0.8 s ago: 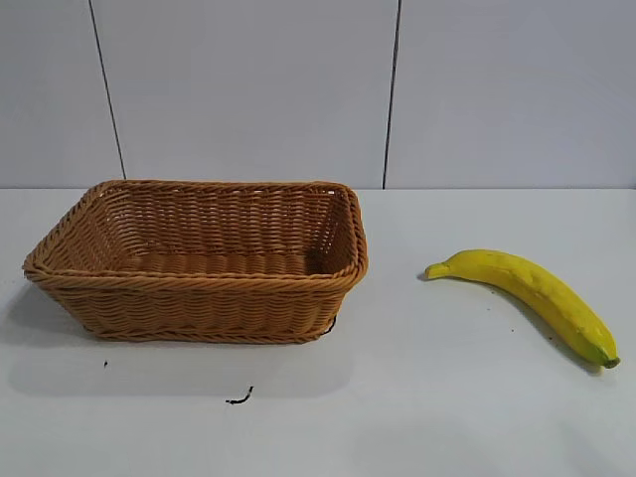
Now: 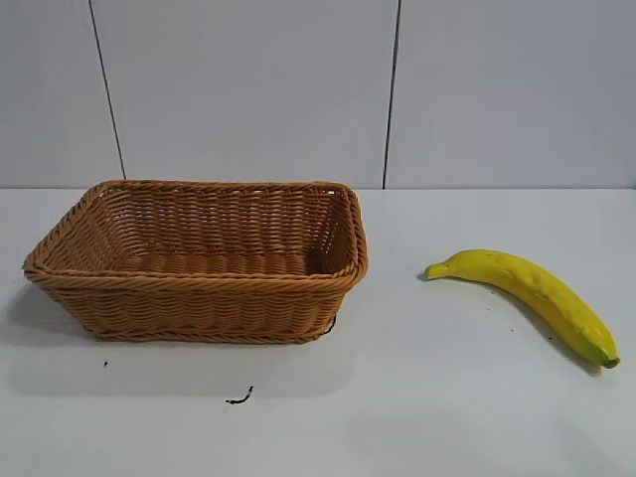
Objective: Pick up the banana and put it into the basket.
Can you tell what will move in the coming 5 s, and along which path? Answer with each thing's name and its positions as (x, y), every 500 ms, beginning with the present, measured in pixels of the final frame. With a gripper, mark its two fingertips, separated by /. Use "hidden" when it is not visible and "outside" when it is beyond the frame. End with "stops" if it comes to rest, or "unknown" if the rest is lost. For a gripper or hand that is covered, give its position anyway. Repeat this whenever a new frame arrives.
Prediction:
yellow banana: (537, 294) (537, 294) (537, 294) (537, 294) (537, 294) (534, 294) (536, 231) (516, 113) (337, 54) (203, 155) (208, 223)
black robot gripper: outside outside (608, 163)/(634, 147) (540, 245)/(627, 228) (515, 300)/(600, 284) (522, 314)/(580, 300) (536, 248)/(579, 238) (519, 131)/(563, 118) (348, 81)/(385, 60) (224, 178)/(254, 153) (213, 229)/(252, 190)

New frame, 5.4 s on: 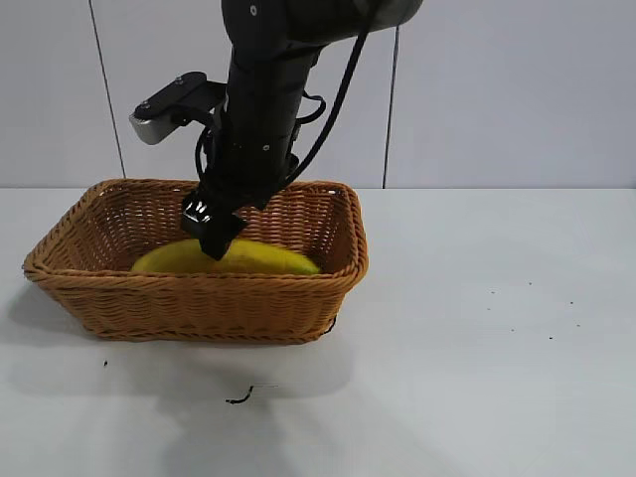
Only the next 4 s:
black robot gripper: (215, 259)/(261, 210) (253, 162)/(326, 129) (399, 117)/(481, 102) (489, 155)/(558, 142) (552, 206)/(601, 192) (601, 247)/(634, 233) outside outside outside

